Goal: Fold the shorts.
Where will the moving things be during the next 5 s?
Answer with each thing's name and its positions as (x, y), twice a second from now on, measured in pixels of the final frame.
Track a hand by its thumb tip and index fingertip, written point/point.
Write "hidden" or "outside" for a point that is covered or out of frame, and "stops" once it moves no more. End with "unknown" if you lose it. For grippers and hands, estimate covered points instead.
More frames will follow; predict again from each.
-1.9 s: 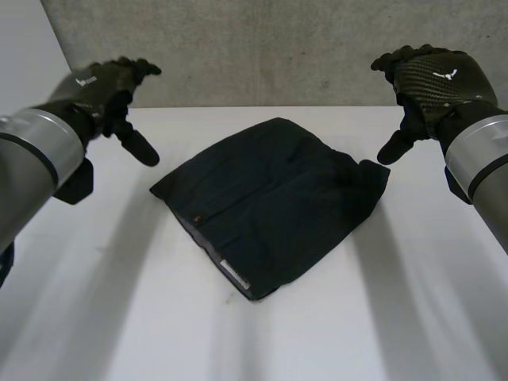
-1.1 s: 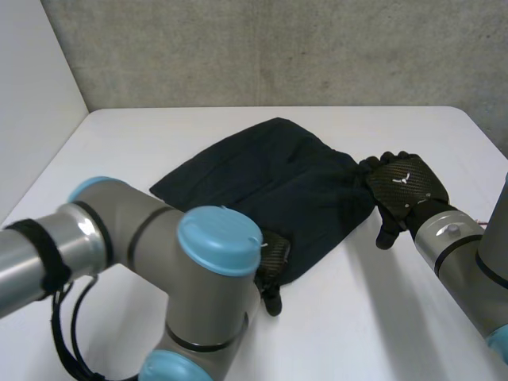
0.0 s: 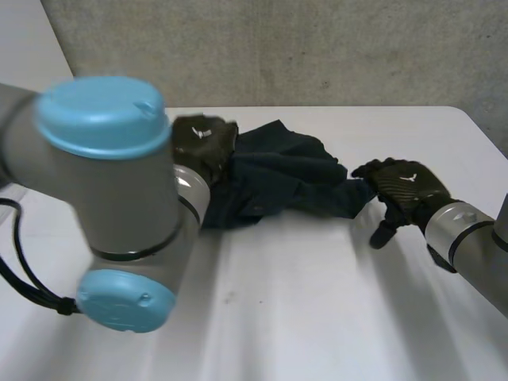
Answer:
dark shorts: (262, 178) (250, 176) (210, 177) (149, 142) (204, 206) (257, 258) (254, 252) (247, 237) (240, 223) (238, 218) (238, 212)
left robot hand: (221, 184)/(234, 151) (211, 159)/(225, 119) (118, 151)/(122, 115) (182, 80)/(191, 47) (281, 150)/(316, 107) (260, 277)/(297, 212) (182, 320)/(207, 244) (164, 276)/(189, 206) (145, 231)/(172, 169) (175, 297)/(190, 237) (188, 277)/(197, 228)
right robot hand: (375, 244)/(353, 174) (360, 214)/(350, 189) (356, 228)/(330, 158) (364, 237)/(342, 169) (387, 231)/(369, 163) (398, 259)/(368, 198) (385, 282)/(345, 232) (353, 254)/(329, 213) (321, 226)/(313, 194) (315, 220)/(310, 189) (313, 224)/(310, 191)

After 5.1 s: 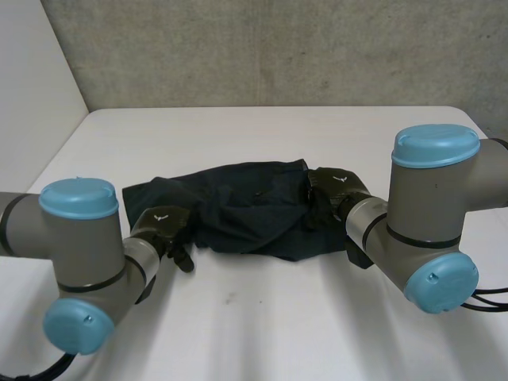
dark shorts: (238, 210) (223, 169) (208, 128) (215, 132) (236, 167) (257, 202) (259, 206) (256, 202) (255, 199) (255, 198) (264, 230)
left robot hand: (189, 268)/(198, 221) (152, 178)/(162, 137) (114, 88)/(127, 53) (116, 70)/(129, 30) (143, 101)/(156, 47) (171, 133)/(183, 64) (177, 187)/(189, 123) (179, 247)/(189, 191) (181, 279)/(190, 236) (179, 254)/(185, 229) (139, 315)/(159, 274)
right robot hand: (312, 225)/(310, 192) (336, 153)/(326, 120) (360, 81)/(343, 49) (365, 76)/(346, 36) (359, 116)/(341, 62) (352, 156)/(335, 89) (353, 189)/(338, 133) (357, 221)/(342, 182) (359, 240)/(344, 211) (357, 239)/(343, 209) (385, 270)/(364, 240)

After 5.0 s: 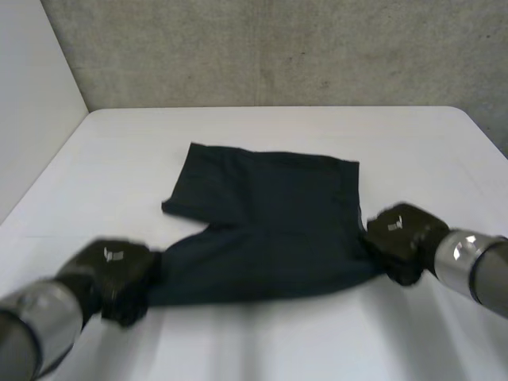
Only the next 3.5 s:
dark shorts: (264, 230) (273, 255) (272, 218) (275, 223) (283, 225) (288, 232) (258, 237) (258, 243)
left robot hand: (139, 315)/(159, 274) (164, 287)/(181, 254) (188, 173)/(199, 138) (186, 191)/(204, 128) (179, 221)/(192, 153) (166, 208)/(175, 133) (176, 201)/(180, 126) (222, 283)/(226, 222)
right robot hand: (385, 270)/(364, 240) (393, 277)/(369, 249) (370, 200)/(354, 168) (378, 231)/(358, 181) (380, 240)/(368, 209) (320, 209)/(294, 167) (262, 242)/(218, 176) (300, 264)/(282, 212)

